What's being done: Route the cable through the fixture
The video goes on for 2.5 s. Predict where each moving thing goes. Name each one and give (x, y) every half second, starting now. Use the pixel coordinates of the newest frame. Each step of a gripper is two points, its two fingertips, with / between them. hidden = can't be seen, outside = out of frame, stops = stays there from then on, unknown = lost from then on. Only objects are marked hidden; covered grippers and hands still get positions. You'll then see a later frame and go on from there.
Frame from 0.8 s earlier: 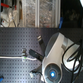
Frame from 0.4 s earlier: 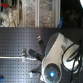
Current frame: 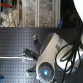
white cable: (40, 59) (40, 57) (40, 56) (40, 55) (40, 55) (40, 55)
robot's right gripper: (43, 32)/(43, 32) (44, 32)/(44, 31) (43, 32)/(44, 31) (41, 31)/(42, 31) (43, 33)/(43, 32) (42, 33)/(42, 32)

